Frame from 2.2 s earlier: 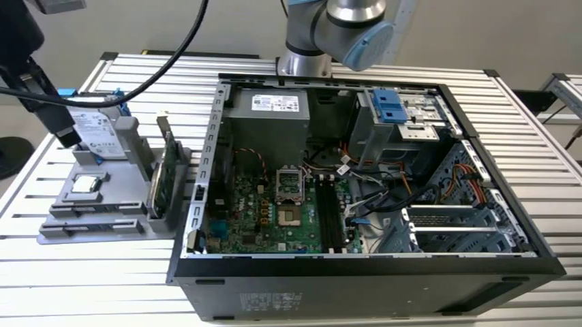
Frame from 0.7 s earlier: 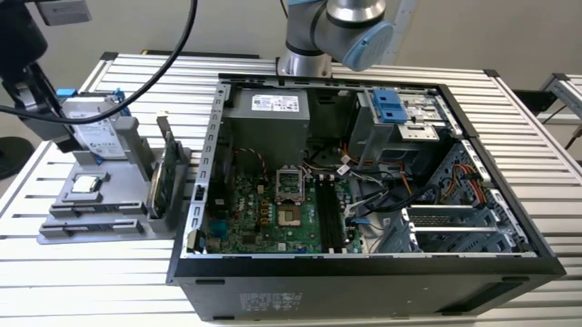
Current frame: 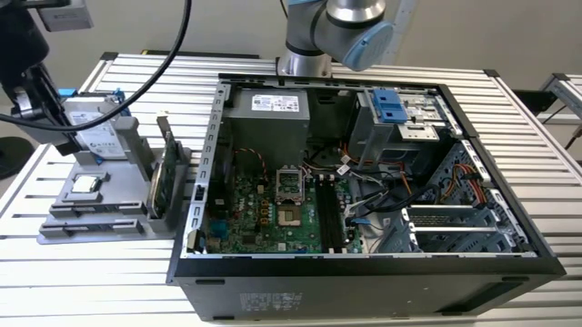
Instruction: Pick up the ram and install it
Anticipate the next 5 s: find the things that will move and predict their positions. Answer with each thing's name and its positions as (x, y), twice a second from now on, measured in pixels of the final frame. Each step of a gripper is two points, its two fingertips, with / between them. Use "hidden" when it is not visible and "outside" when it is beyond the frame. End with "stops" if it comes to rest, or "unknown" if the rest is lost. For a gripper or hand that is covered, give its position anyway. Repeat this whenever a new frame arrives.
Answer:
gripper: (68, 159)/(61, 120) (66, 162)/(64, 121) (64, 164)/(66, 123) (63, 167)/(68, 124) (61, 169)/(70, 126) (59, 170)/(72, 127) (58, 172)/(73, 129) (57, 174)/(74, 130) (55, 176)/(75, 132) (54, 179)/(75, 134) (51, 185)/(74, 139)

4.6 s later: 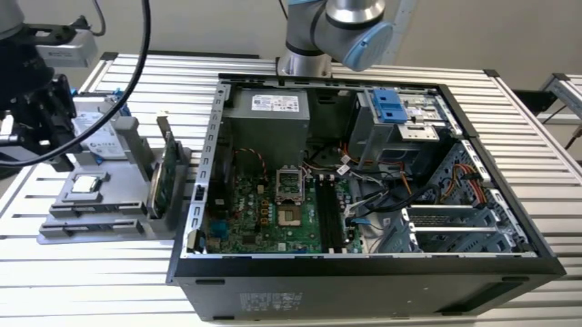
gripper: (54, 180)/(75, 135) (50, 186)/(73, 140) (47, 194)/(71, 146) (44, 202)/(70, 153) (42, 209)/(69, 159) (44, 214)/(71, 163) (47, 217)/(74, 167) (50, 220)/(76, 170) (52, 223)/(79, 173) (55, 226)/(81, 176) (58, 228)/(83, 179)

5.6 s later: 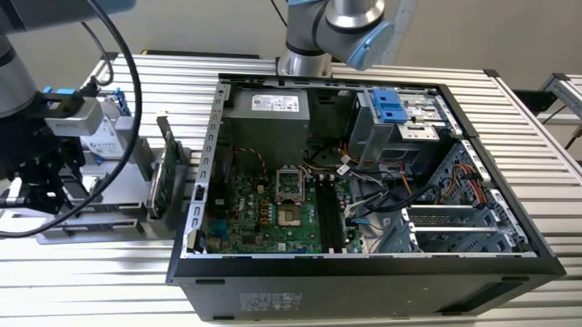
gripper: (59, 230)/(84, 181) (61, 232)/(86, 183) (64, 234)/(88, 186) (65, 235)/(88, 186) (66, 236)/(89, 187) (69, 239)/(92, 191) (73, 241)/(94, 193) (76, 243)/(96, 196) (78, 245)/(97, 198) (80, 247)/(99, 199) (82, 248)/(100, 201)

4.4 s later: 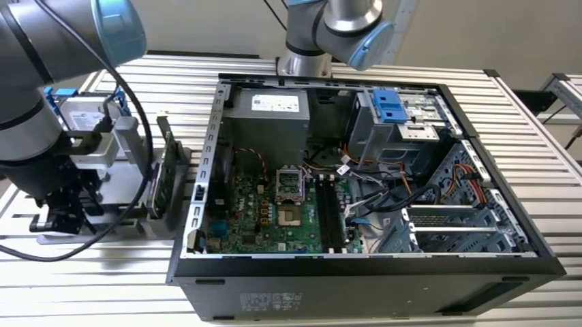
gripper: (79, 247)/(98, 199) (81, 248)/(100, 201) (82, 249)/(101, 202) (82, 250)/(101, 203) (83, 250)/(101, 203) (96, 230)/(96, 230) stops

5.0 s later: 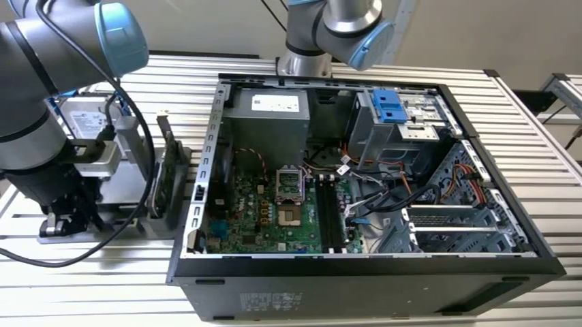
RAM stick: (91, 227) (90, 226) (89, 223) (88, 220) (87, 218) (86, 216) (85, 214) (84, 212) (82, 209) (81, 207) (80, 204)
gripper: (96, 230)/(96, 230) (95, 229)/(95, 229) (94, 227)/(94, 227) (92, 226)/(92, 226) (91, 225)/(91, 225) (90, 223)/(90, 223) (89, 221)/(89, 221) (88, 219)/(88, 219) (86, 217)/(86, 217) (85, 214)/(85, 214) (84, 210)/(84, 210)

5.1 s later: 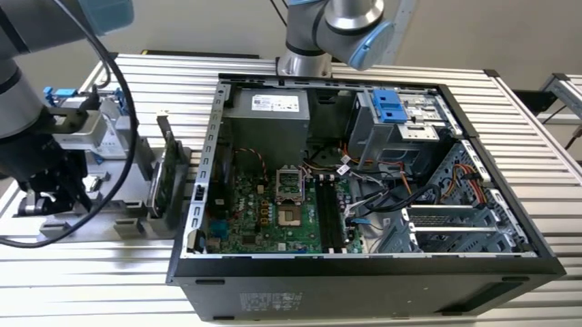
RAM stick: (80, 203) (78, 201) (76, 197) (75, 193) (72, 190) (70, 187) (68, 183) (65, 180) (63, 177) (61, 175) (59, 172)
gripper: (84, 209)/(84, 209) (83, 204)/(83, 204) (82, 199)/(82, 199) (80, 195)/(80, 195) (78, 192)/(78, 192) (76, 189)/(76, 189) (74, 186)/(74, 186) (72, 184)/(72, 184) (69, 181)/(69, 181) (66, 177)/(66, 177) (64, 174)/(64, 174)

